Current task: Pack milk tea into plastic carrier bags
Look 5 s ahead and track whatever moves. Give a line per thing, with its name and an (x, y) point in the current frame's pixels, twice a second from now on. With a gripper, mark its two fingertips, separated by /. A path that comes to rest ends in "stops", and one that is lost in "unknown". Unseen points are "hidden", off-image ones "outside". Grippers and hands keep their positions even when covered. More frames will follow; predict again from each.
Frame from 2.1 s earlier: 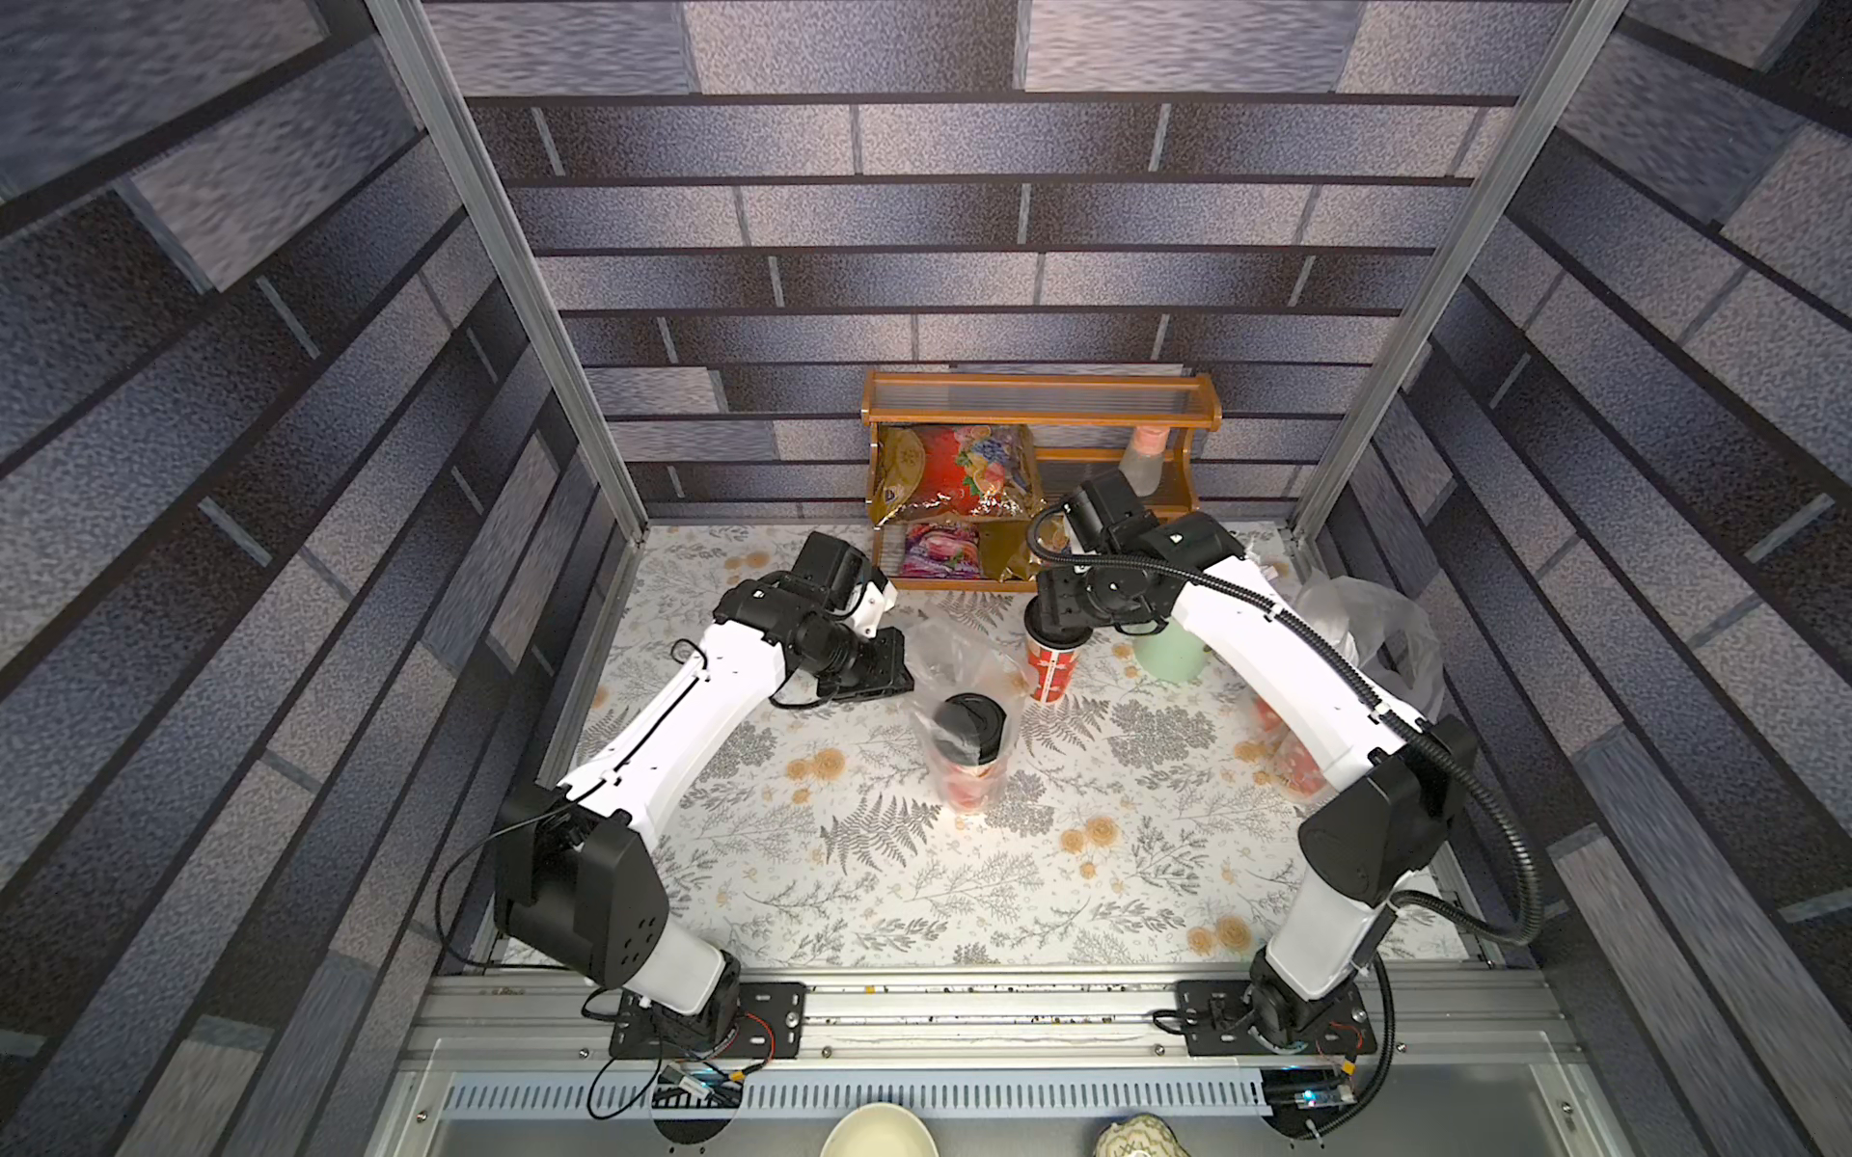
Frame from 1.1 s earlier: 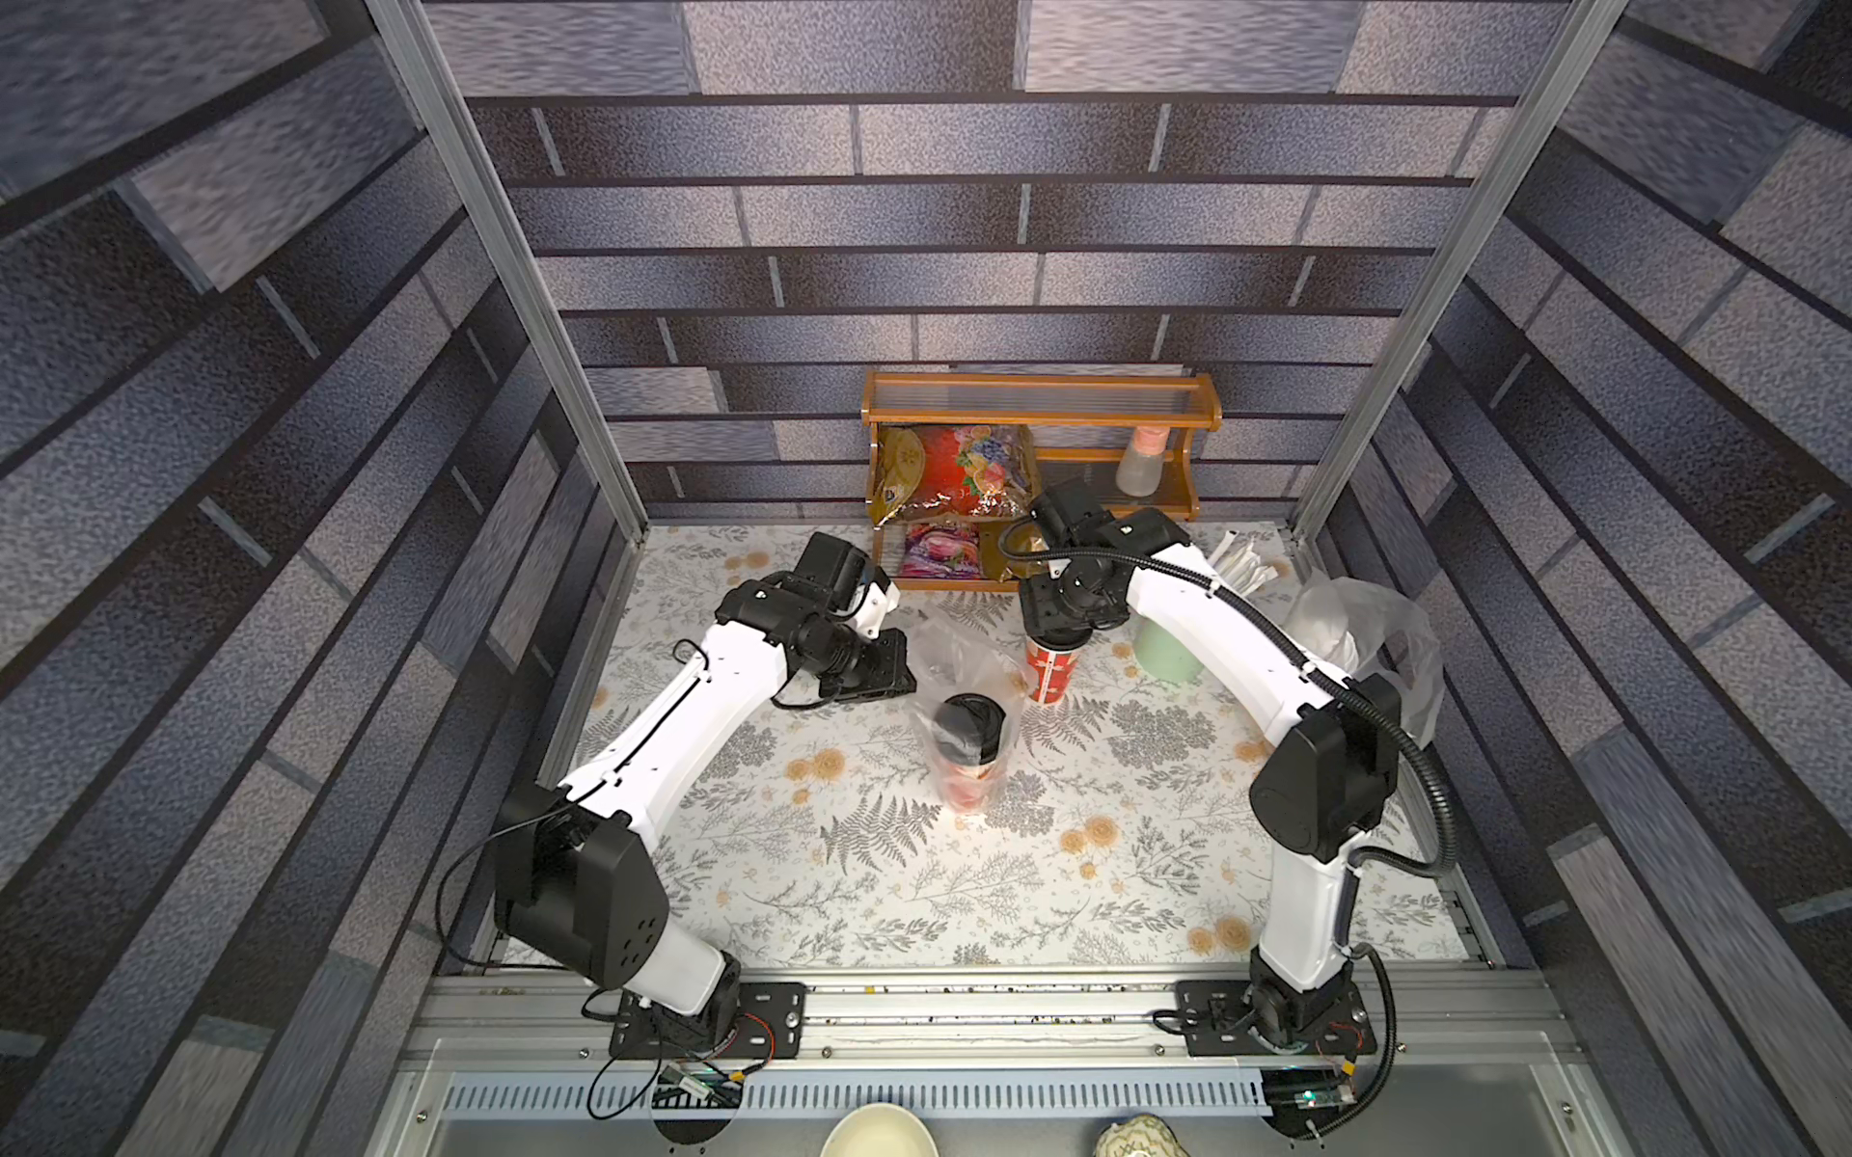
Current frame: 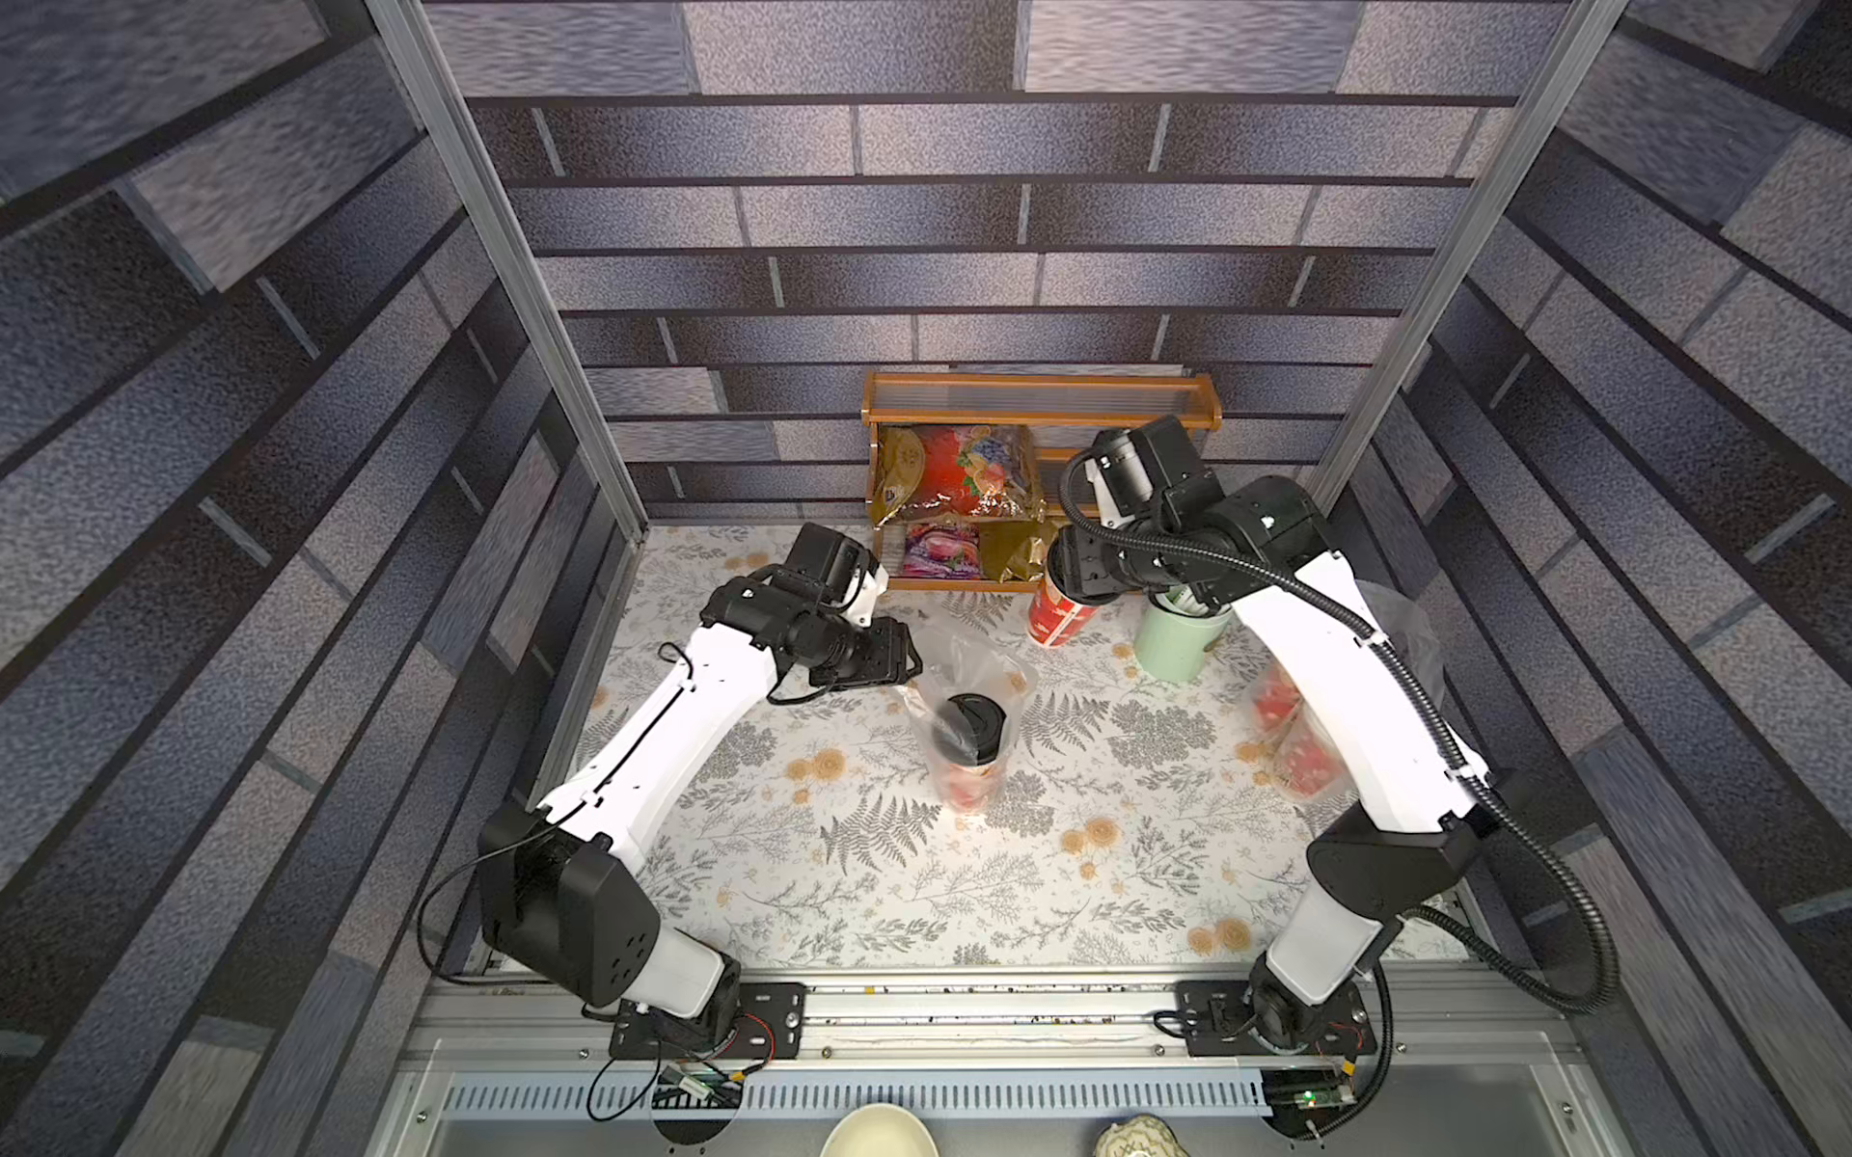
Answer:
red milk tea cup with black lid: (1065, 599) (1011, 590) (975, 606) (949, 636) (949, 656) (951, 674) stops
robot's left gripper: (881, 672)/(920, 668) (871, 649)/(883, 647) (880, 651)/(888, 649) (896, 643)/(897, 643) (908, 636)/(909, 636) stops
robot's right gripper: (1060, 564)/(1118, 556) (1034, 535)/(1094, 525) (959, 580)/(1015, 566) (933, 603)/(986, 586) (921, 638)/(969, 618) (921, 659)/(968, 640) (919, 656)/(977, 634) (961, 625)/(1002, 608) (1003, 644)/(1031, 631) (996, 645)/(997, 645) (1013, 621)/(1014, 620)

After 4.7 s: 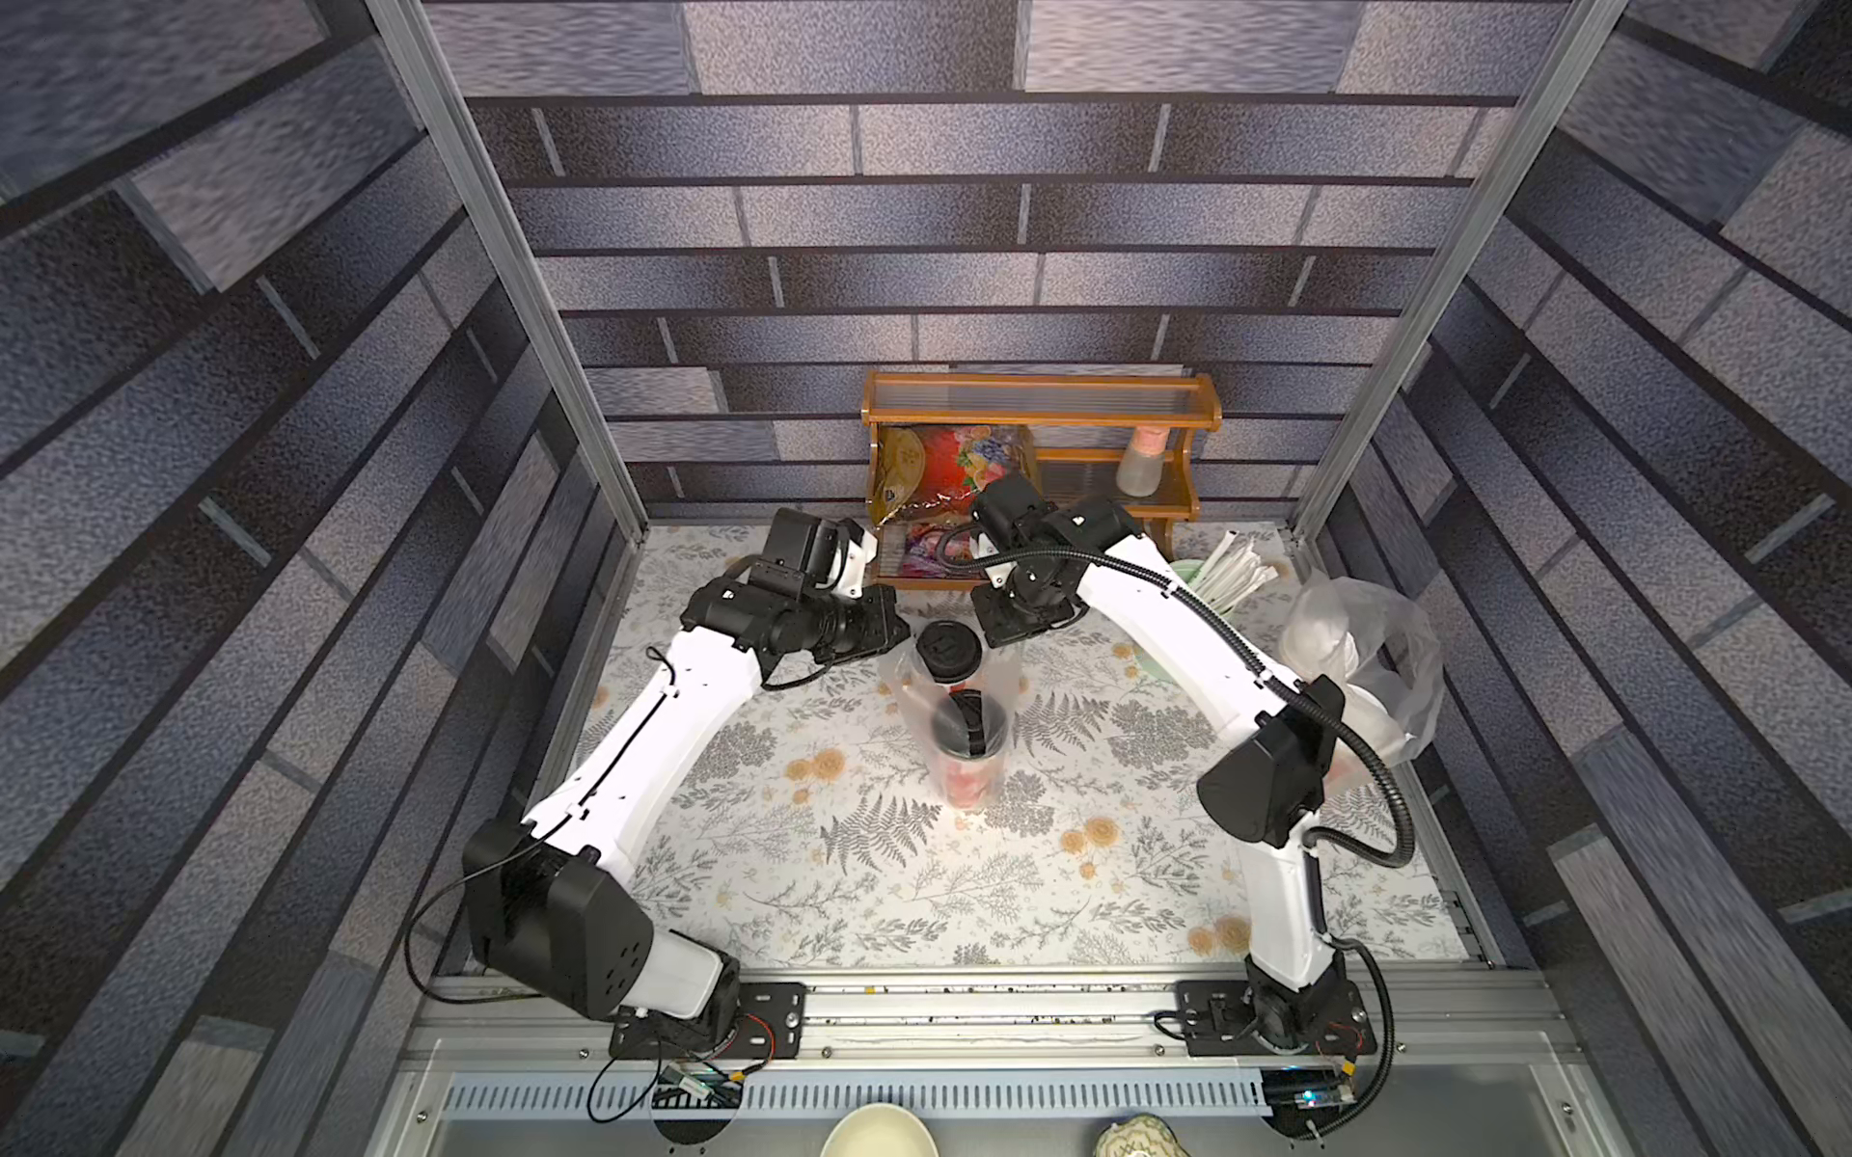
white wrapped straw: (1201, 584) (1201, 584) hidden (1201, 584) (1201, 584) (1201, 584) (1201, 584) (1200, 584) (1199, 584) (1185, 567) (1152, 524)
robot's left gripper: (906, 631)/(906, 631) (907, 626)/(907, 626) (894, 631)/(935, 623) (883, 653)/(914, 649) (880, 640)/(912, 635) (879, 642)/(912, 637) (879, 642)/(913, 637) (880, 643)/(914, 638) (880, 643)/(914, 638) (869, 625)/(911, 617) (901, 610)/(919, 609)
robot's right gripper: (1002, 631)/(1002, 630) (1016, 626)/(1017, 626) (1017, 605)/(1054, 602) (1165, 558)/(1202, 562) (1200, 555)/(1223, 561) (1192, 552)/(1212, 558) (1200, 546)/(1223, 553) (1206, 544)/(1229, 550) (1204, 546)/(1218, 549) (1216, 526)/(1218, 526) (1181, 435)/(1183, 435)

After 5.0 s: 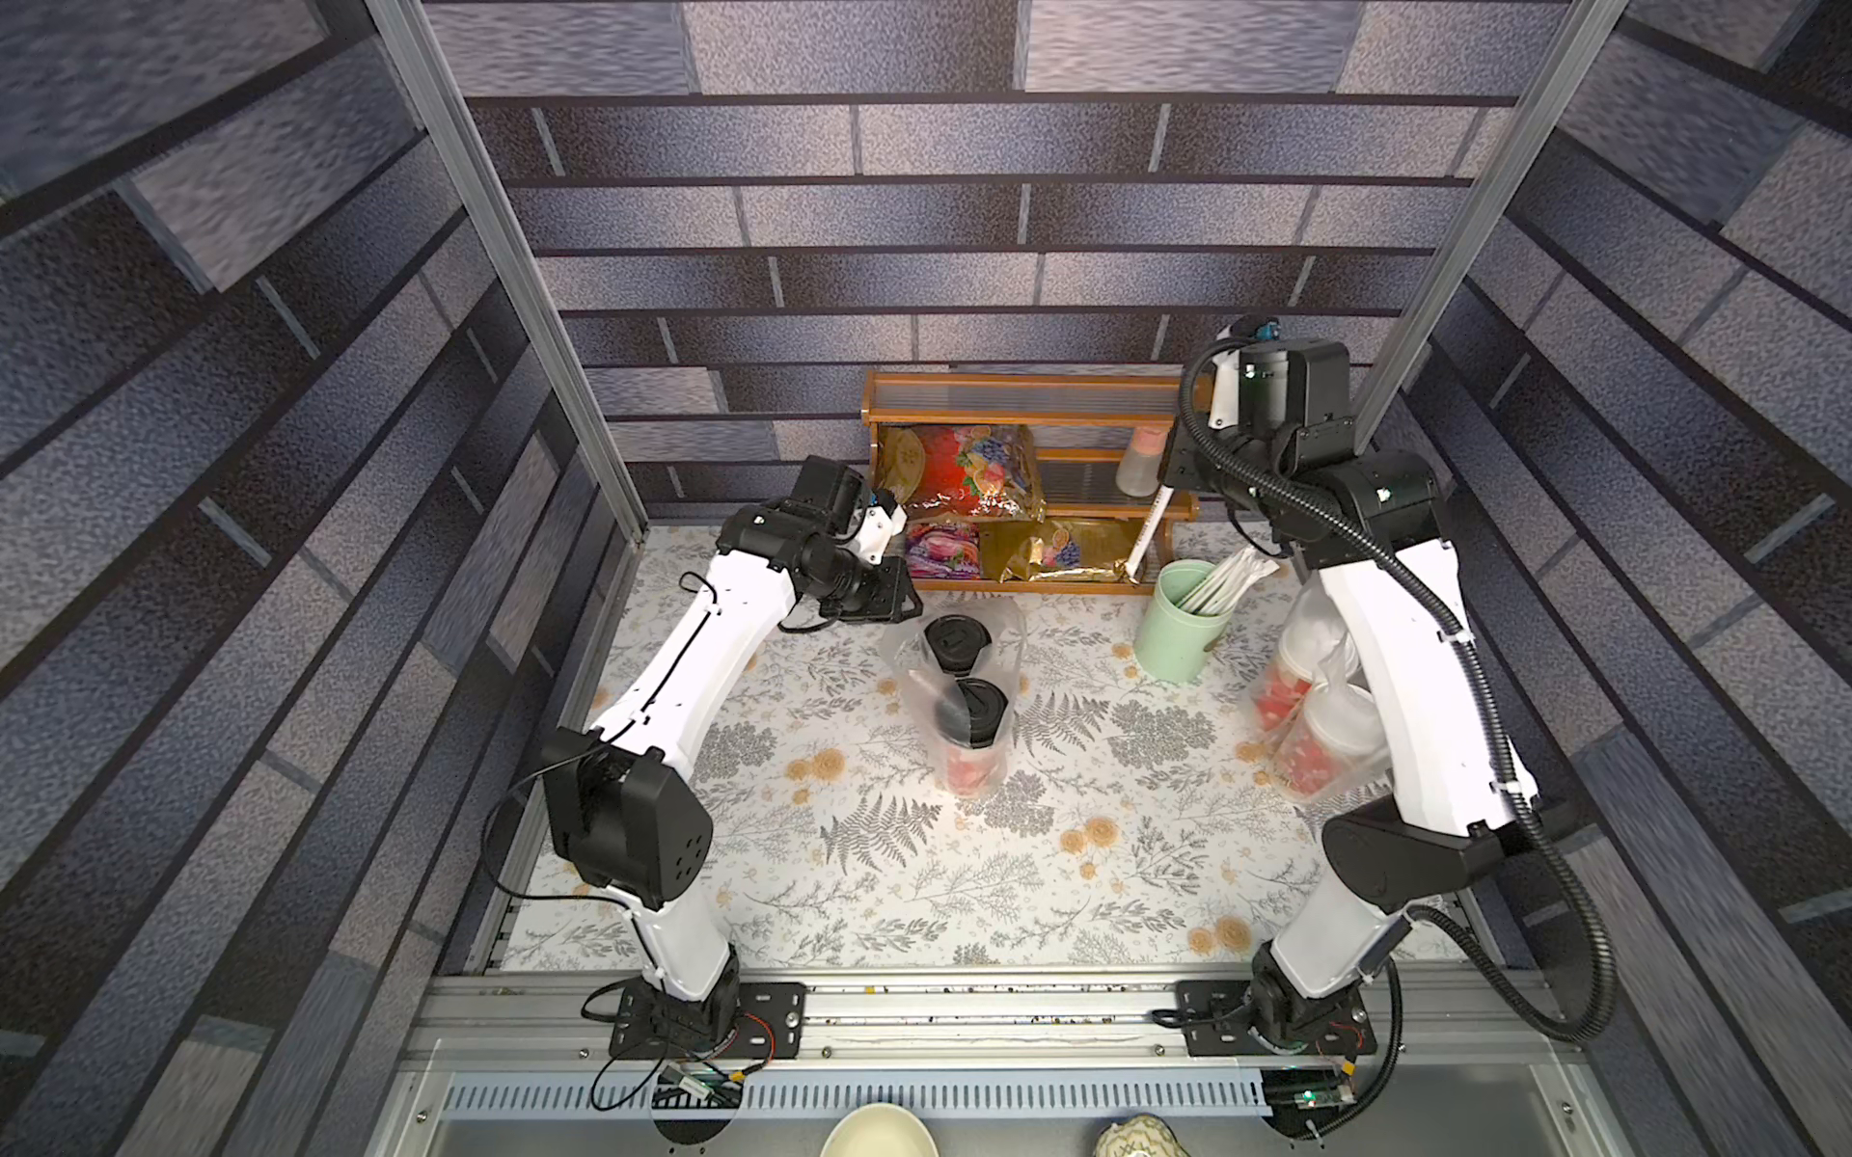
white wrapped straw: (1152, 524) (990, 555) (937, 583) (932, 590) hidden hidden (940, 616) stops
robot's left gripper: (901, 610)/(919, 609) (905, 599)/(906, 599) (910, 596)/(910, 596) (912, 594)/(912, 594) (913, 593)/(913, 593) (914, 594)/(914, 594) (903, 594)/(924, 588) (877, 600)/(915, 591) (871, 637)/(911, 629) stops
robot's right gripper: (1181, 435)/(1183, 435) (1003, 484)/(1004, 483) (935, 522)/(936, 521) (933, 523)/(934, 522) (940, 571)/(941, 571) (940, 590)/(941, 589) (954, 551)/(983, 540) (1136, 526)/(1162, 528) (1235, 575)/(1253, 581) (1231, 595)/(1240, 598) (1253, 576)/(1255, 576)

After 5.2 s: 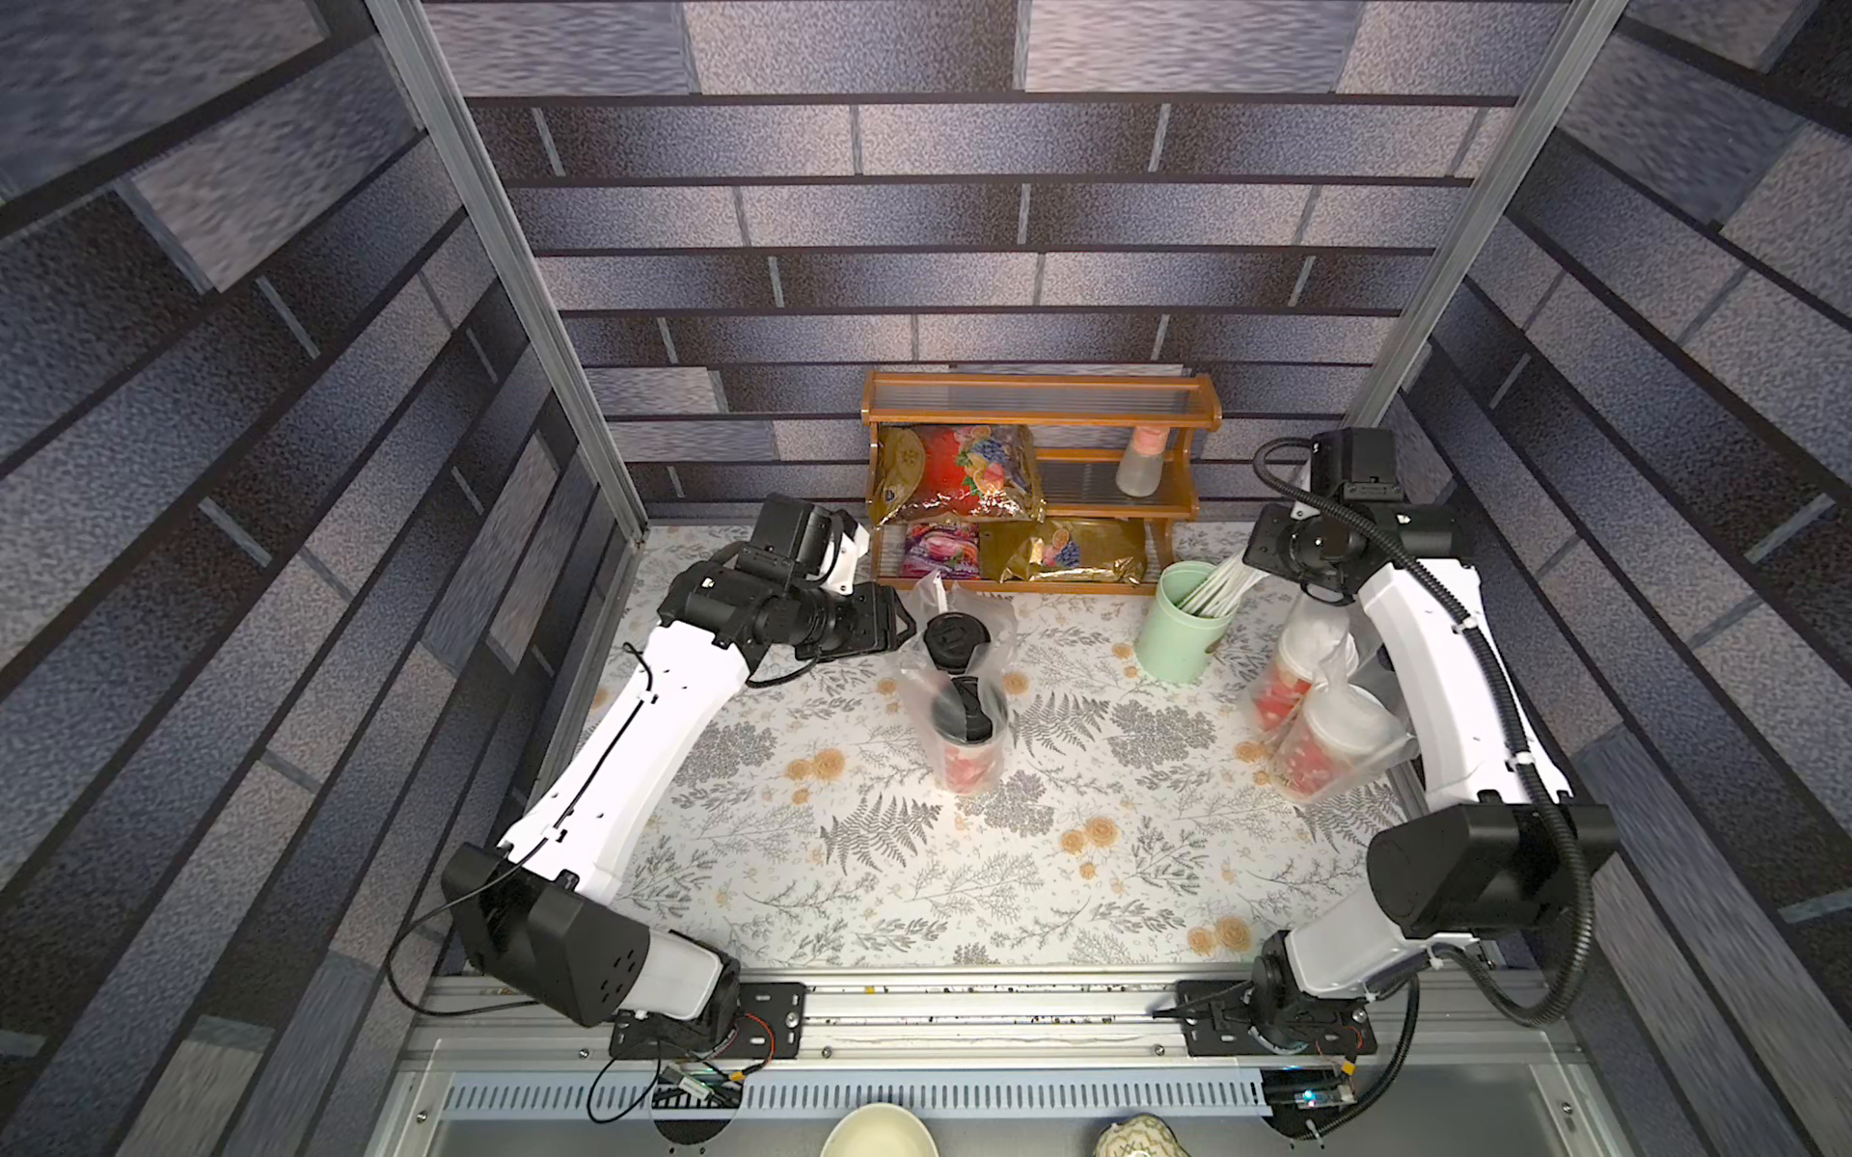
white wrapped straw: (1230, 590) (1155, 561) (1081, 584) (1007, 619) (992, 662) (987, 697) hidden hidden (952, 758) stops
robot's left gripper: (871, 637)/(914, 629) (859, 672)/(912, 666) (851, 671)/(926, 654) (878, 684)/(926, 671) (913, 691)/(916, 690) (927, 693)/(927, 693) (928, 698)/(928, 698) (923, 695)/(923, 695) (879, 693)/(928, 679) (745, 675)/(817, 646) (676, 722)/(751, 698)
robot's right gripper: (1267, 551)/(1268, 551) (1214, 510)/(1215, 510) (1060, 571)/(1060, 571) (1041, 576)/(1042, 575) (1016, 618)/(1017, 617) (995, 661)/(996, 660) (963, 708)/(963, 708) (954, 749)/(955, 748) (951, 720)/(985, 704) (1094, 686)/(1174, 672) (1156, 713)/(1227, 701)

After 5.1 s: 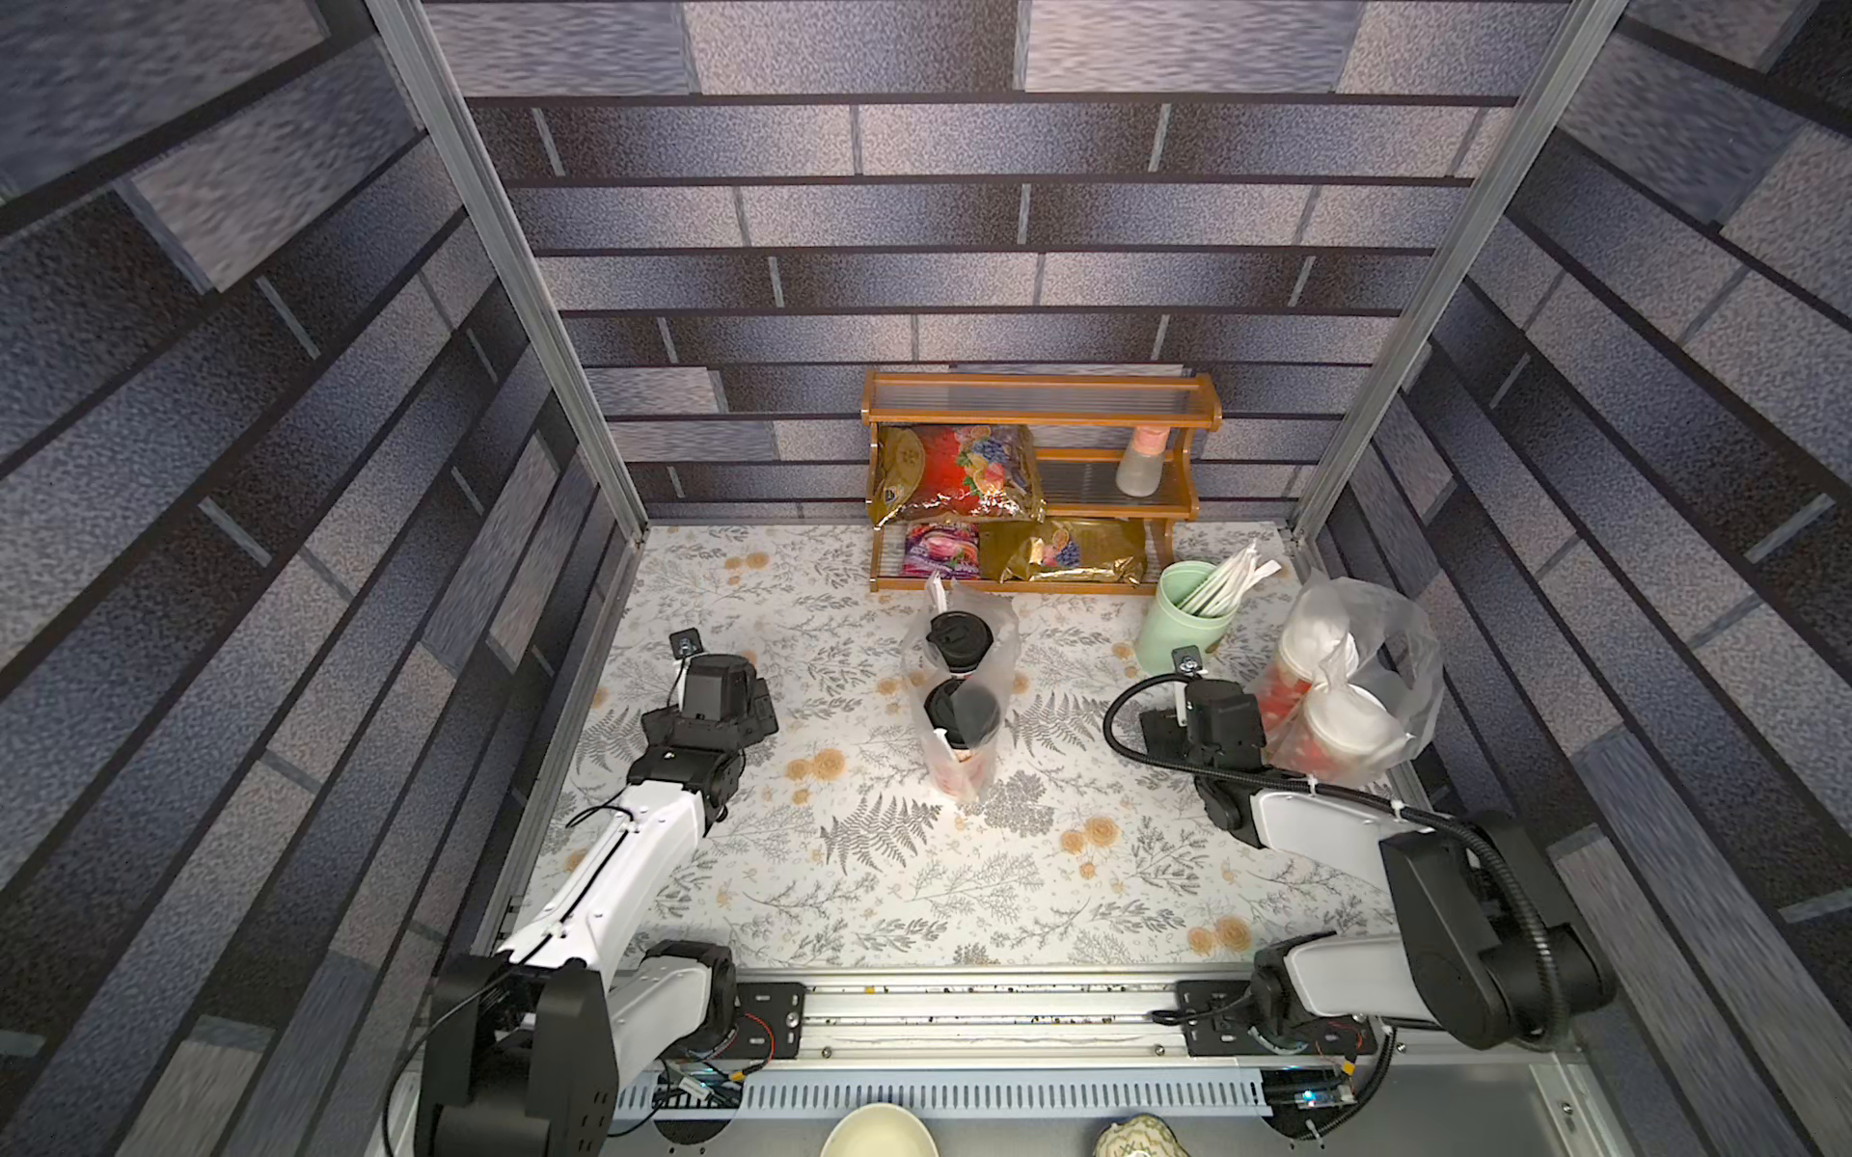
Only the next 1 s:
robot's left gripper: (673, 718)/(748, 695) (682, 700)/(752, 682) (702, 685)/(767, 675)

